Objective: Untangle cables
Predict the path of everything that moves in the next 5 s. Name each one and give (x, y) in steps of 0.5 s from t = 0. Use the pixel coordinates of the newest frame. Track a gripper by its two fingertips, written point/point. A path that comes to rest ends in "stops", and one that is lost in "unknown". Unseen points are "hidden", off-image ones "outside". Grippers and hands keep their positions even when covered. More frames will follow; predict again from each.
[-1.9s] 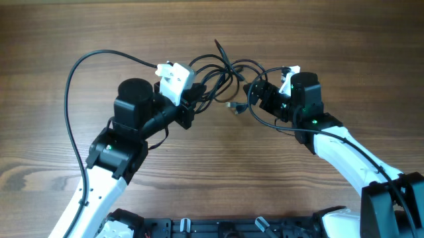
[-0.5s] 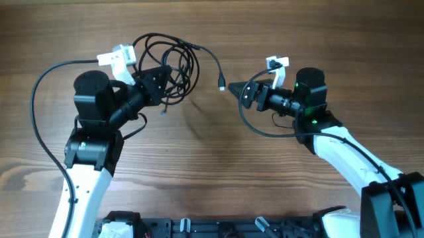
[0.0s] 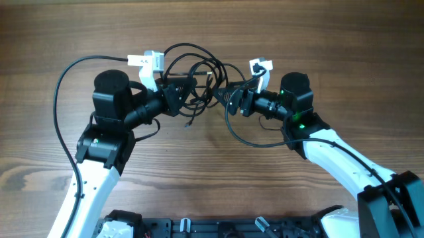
tangled black cables: (200, 81) (207, 86) (207, 82) (201, 79) (193, 77) (192, 76) (193, 76) (193, 77) (189, 76) (193, 76) (204, 82)
robot's left gripper: (194, 80)/(194, 80) (205, 86)/(206, 86) (205, 85)/(205, 85) (190, 77)/(190, 77) (188, 72)/(188, 72) (184, 66)/(184, 66) (192, 67)/(192, 67) (196, 67)/(197, 67) (183, 62)/(183, 62) (191, 62)/(191, 62) (202, 74)/(202, 73)
robot's right gripper: (213, 91)/(229, 85) (218, 78)/(237, 74) (228, 77)/(251, 79) (223, 73)/(246, 71) (223, 75)/(246, 73) (220, 78)/(241, 75) (217, 80)/(238, 76) (217, 79)/(238, 75) (217, 79)/(238, 76) (216, 80)/(238, 76) (223, 74)/(246, 72)

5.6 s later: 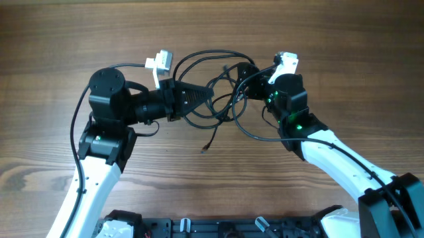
tangled black cables: (216, 91) (206, 80) (174, 77) (146, 74) (146, 77) (154, 86) (168, 94) (170, 100) (170, 100) (172, 96) (173, 79)
robot's left gripper: (212, 92)/(212, 92) (187, 79)/(187, 79) (168, 69)/(168, 69) (143, 65)/(143, 64) (141, 66)/(141, 66) (148, 82)/(148, 82) (162, 92)/(188, 87) (162, 90)/(188, 86) (156, 81)/(180, 77) (166, 66)/(166, 66) (163, 42)/(163, 42)
robot's right gripper: (241, 64)/(268, 70) (252, 62)/(278, 71) (234, 87)/(254, 95) (232, 89)/(251, 97) (232, 88)/(251, 96) (232, 86)/(251, 93) (232, 86)/(251, 93) (232, 86)/(251, 93) (232, 85)/(251, 93) (232, 85)/(251, 92) (223, 86)/(239, 88)

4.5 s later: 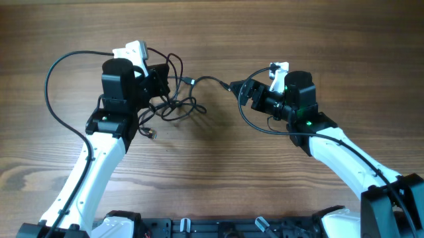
tangled black cables: (172, 96) (174, 78) (178, 76) (186, 76) (196, 78) (198, 79) (197, 89) (196, 96) (195, 97) (204, 111) (205, 109)
robot's left gripper: (166, 66)/(166, 66) (163, 41)/(163, 41) (165, 35)/(165, 35) (175, 36)/(175, 36) (188, 35)/(188, 35) (187, 35)/(187, 35) (166, 63)/(174, 50) (159, 88)/(174, 70) (160, 86)/(174, 68) (158, 96)/(182, 79) (147, 79)/(176, 70)
robot's right gripper: (232, 85)/(251, 92) (223, 86)/(238, 87) (210, 87)/(222, 90) (197, 92)/(211, 93) (203, 94)/(210, 95) (206, 92)/(206, 92) (201, 91)/(201, 91) (199, 99)/(200, 99) (199, 100)/(199, 100) (198, 90)/(198, 90) (203, 91)/(203, 91)

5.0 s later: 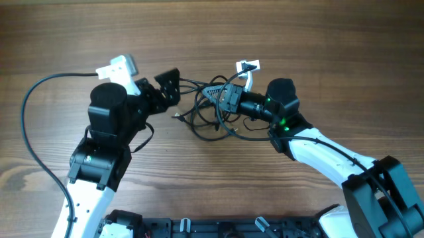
tangled black cables: (205, 109) (203, 113) (200, 115) (196, 112) (192, 110) (190, 109) (188, 109) (193, 108) (207, 108) (212, 111) (210, 115)
robot's left gripper: (147, 79)/(176, 70) (171, 91)/(198, 89) (177, 94)/(197, 94) (189, 96)/(195, 96) (153, 86)/(153, 86) (128, 87)/(128, 86) (134, 73)/(134, 73) (177, 67)/(177, 67) (204, 61)/(204, 61) (208, 68)/(208, 68) (221, 75)/(221, 75)
robot's right gripper: (203, 91)/(203, 91) (199, 96)/(199, 96) (204, 91)/(204, 91) (204, 91)/(204, 91) (211, 89)/(211, 89) (241, 81)/(241, 82) (242, 80)/(251, 97) (229, 86)/(236, 89) (219, 88)/(231, 91) (222, 80)/(232, 90) (224, 83)/(227, 90)

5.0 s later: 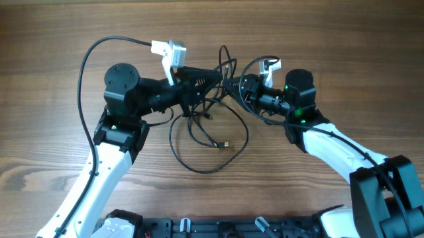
tangled black cables: (210, 115) (209, 116) (209, 113) (209, 113) (209, 113) (210, 115) (213, 119) (220, 120) (219, 119) (217, 114) (214, 108)
robot's left gripper: (221, 75)/(221, 75) (219, 71)/(219, 71) (215, 63)/(215, 63) (212, 59)/(212, 59) (195, 53)/(195, 53) (213, 60)/(213, 60) (242, 78)/(242, 78) (252, 87)/(252, 87) (236, 70)/(237, 70) (182, 53)/(182, 53) (167, 69)/(167, 69)
robot's right gripper: (224, 83)/(227, 90) (224, 84)/(227, 91) (229, 78)/(234, 89) (230, 77)/(237, 97) (220, 78)/(226, 95) (214, 79)/(221, 98) (229, 76)/(234, 90) (237, 80)/(237, 80) (222, 81)/(222, 81) (219, 77)/(219, 77) (248, 52)/(248, 53)

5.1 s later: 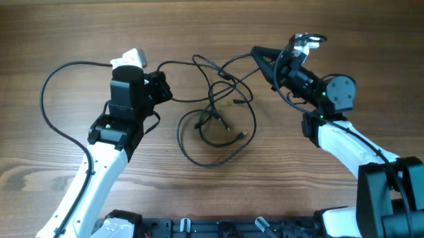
tangled black cables: (214, 107) (210, 104) (207, 110) (201, 108) (205, 110) (211, 116) (214, 117) (214, 116) (215, 109) (208, 107) (204, 106)
robot's left gripper: (162, 74)/(162, 74) (139, 82)/(139, 82) (141, 77)/(141, 77) (143, 53)/(143, 53) (172, 49)/(172, 49) (208, 61)/(209, 61) (215, 63)/(215, 63) (197, 67)/(197, 67) (149, 71)/(149, 71) (139, 66)/(139, 66) (152, 35)/(152, 35)
robot's right gripper: (253, 50)/(253, 50) (276, 42)/(276, 42) (278, 69)/(277, 69) (285, 69)/(280, 95) (257, 72)/(261, 93) (237, 73)/(242, 97) (248, 84)/(248, 84) (233, 69)/(233, 69) (265, 58)/(265, 58) (275, 70)/(272, 91) (267, 70)/(270, 93)

